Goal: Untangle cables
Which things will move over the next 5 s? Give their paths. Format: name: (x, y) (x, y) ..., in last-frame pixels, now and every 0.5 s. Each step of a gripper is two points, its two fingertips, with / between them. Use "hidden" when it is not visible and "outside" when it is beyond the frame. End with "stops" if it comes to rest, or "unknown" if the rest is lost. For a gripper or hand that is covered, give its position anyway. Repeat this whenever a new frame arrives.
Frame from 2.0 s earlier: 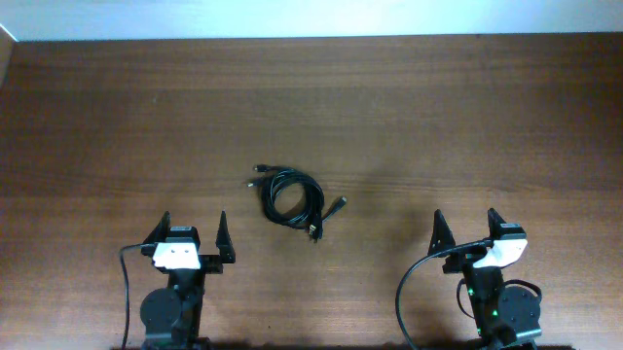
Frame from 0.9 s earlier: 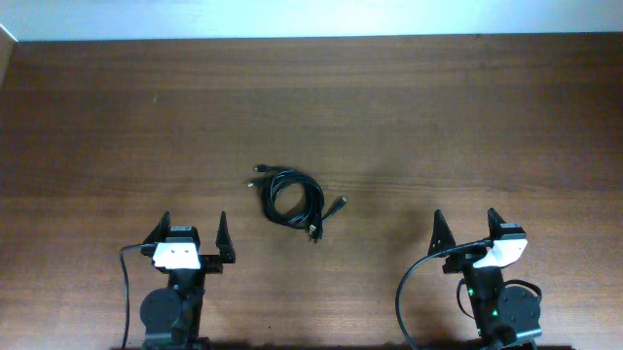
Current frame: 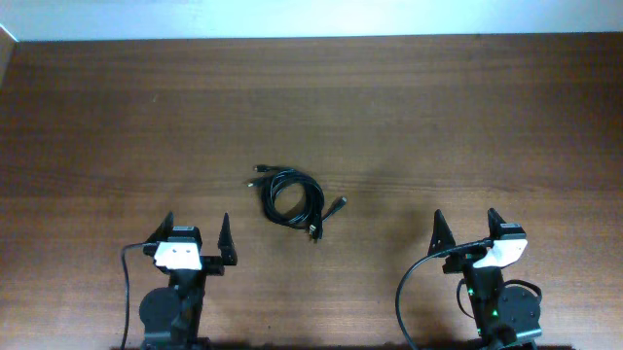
robot's left gripper: (175, 213)/(226, 215) (190, 220)/(241, 231) (188, 199)/(241, 215) (225, 182)/(270, 198) (230, 195)/(274, 203) (243, 193)/(287, 197) (248, 197)/(290, 195) (255, 193)/(288, 192) (258, 200)/(276, 200) (266, 197)/(266, 197) (259, 159)/(259, 159)

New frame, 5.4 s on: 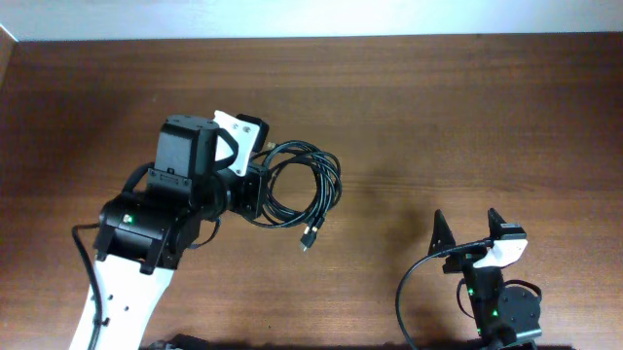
black cable bundle: (298, 188) (324, 210) (349, 212) (354, 206) (365, 210) (367, 210) (361, 198) (329, 180) (351, 194) (379, 210) (369, 197)
robot's left gripper: (269, 174)/(269, 174) (295, 191)/(295, 191) (320, 186)/(320, 186) (327, 181)/(327, 181) (349, 189)/(349, 189) (341, 175)/(341, 175) (321, 167)/(321, 167) (293, 162)/(293, 162) (330, 180)/(330, 180) (354, 186)/(354, 186) (300, 165)/(300, 165)
robot's right gripper: (439, 211)/(487, 209) (441, 230)/(491, 215) (420, 251)/(462, 228) (394, 243)/(419, 221) (398, 237)/(401, 231) (400, 236)/(400, 235) (403, 203)/(403, 203) (436, 181)/(440, 182) (402, 225)/(432, 200) (413, 219)/(413, 219) (407, 217)/(407, 216)

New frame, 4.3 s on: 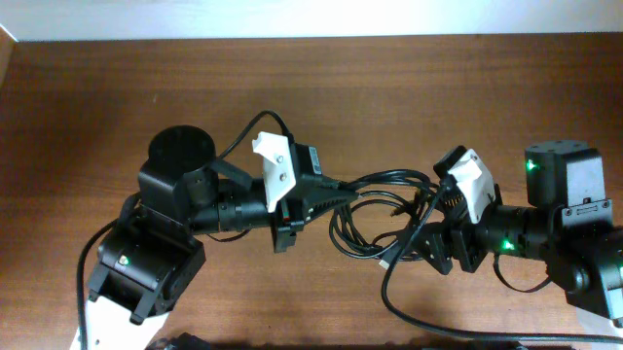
black cable bundle: (385, 214) (367, 201) (382, 191) (372, 181) (378, 180) (388, 180) (397, 180) (393, 181) (390, 183) (357, 181) (320, 178)
robot's left gripper: (354, 192)/(354, 192) (320, 167)/(320, 167) (300, 175)/(300, 175) (260, 167)/(260, 167) (248, 178)/(249, 178) (278, 182)/(320, 223) (318, 187)/(339, 240) (330, 213)/(330, 213) (329, 188)/(340, 220) (319, 207)/(320, 209) (285, 182)/(286, 183)
robot's right gripper: (399, 234)/(427, 203) (407, 217)/(407, 217) (445, 194)/(445, 194) (446, 194)/(446, 194) (482, 190)/(482, 190) (462, 177)/(463, 177) (412, 165)/(412, 165) (403, 172)/(403, 172) (400, 174)/(400, 174) (381, 156)/(403, 162) (406, 147)/(448, 166)

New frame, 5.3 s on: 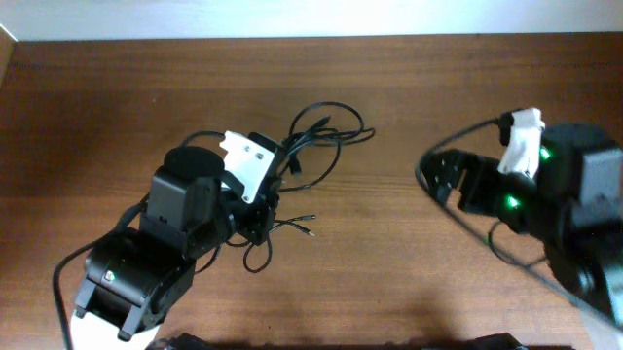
black cable bundle: (300, 177) (344, 220) (381, 249) (396, 258) (389, 246) (399, 248) (399, 249) (397, 241) (401, 241) (402, 242) (403, 233)
robot's left gripper: (278, 180)/(278, 180) (333, 218)/(333, 219) (351, 246)/(351, 247) (365, 239)/(365, 240) (368, 231)/(368, 232) (371, 232)/(371, 233) (374, 225)/(374, 225) (383, 220)/(383, 221) (386, 229)/(386, 230) (392, 245)/(392, 246) (351, 253)/(351, 254)
robot's right gripper: (423, 160)/(470, 171) (425, 236)/(468, 202) (425, 228)/(464, 187) (420, 247)/(453, 206) (421, 248)/(455, 209) (419, 233)/(452, 191) (416, 239)/(447, 198) (415, 236)/(445, 198) (419, 219)/(451, 183) (409, 184)/(441, 157) (476, 151)/(519, 146)

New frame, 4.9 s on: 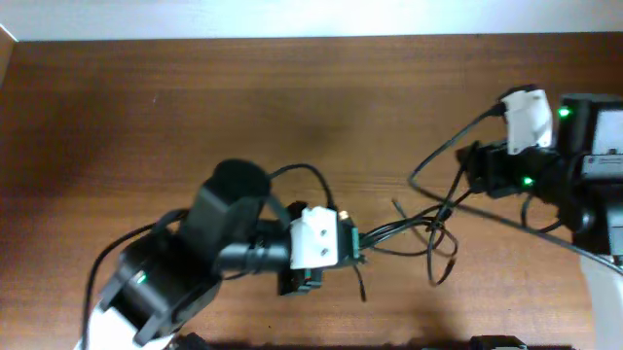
black cable bundle: (404, 236) (399, 222) (395, 227) (400, 213) (404, 214) (407, 207) (412, 201) (434, 199) (459, 214) (443, 213) (440, 215)
robot's left gripper: (365, 254)/(365, 254) (337, 245)/(337, 246) (373, 225)/(373, 225) (382, 209)/(382, 209) (389, 211)/(390, 211) (395, 204)/(395, 205) (383, 208)/(383, 209) (392, 231)/(393, 231) (428, 253)/(428, 253) (427, 225)/(427, 225) (434, 219)/(434, 220)
robot's right gripper: (457, 154)/(499, 143) (484, 148)/(529, 149) (444, 182)/(483, 182) (442, 189)/(466, 190) (442, 188)/(454, 188) (450, 174)/(450, 174) (454, 133)/(454, 133) (471, 84)/(471, 84) (498, 87)/(502, 89) (496, 114)/(546, 134) (481, 144)/(531, 160)

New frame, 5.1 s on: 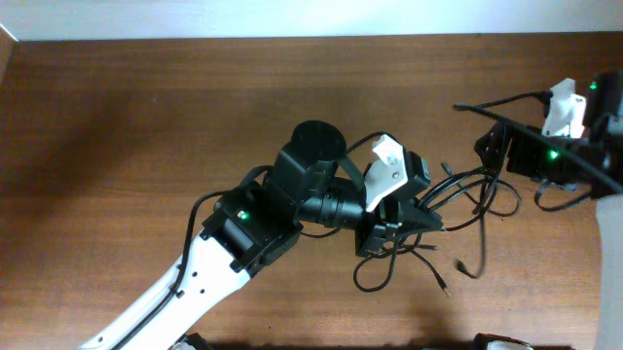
black cable bundle: (441, 216) (417, 197) (388, 184) (353, 189) (318, 206) (307, 211) (312, 209) (317, 207) (318, 207) (331, 193) (346, 175)
robot's left gripper: (439, 226)/(439, 226) (383, 214)/(383, 214) (347, 187)/(347, 187) (340, 166)/(340, 166) (296, 156)/(301, 158) (270, 165)/(319, 174) (201, 177)/(257, 177) (173, 181)/(228, 172) stops
robot's right gripper: (477, 145)/(527, 160) (483, 132)/(534, 146) (517, 134)/(568, 155) (469, 159)/(506, 162) (462, 181)/(499, 165) (460, 208)/(500, 191) (438, 193)/(466, 187) (333, 179)/(370, 173) (321, 181)/(348, 180) (355, 118)/(355, 118) (398, 87)/(398, 87)

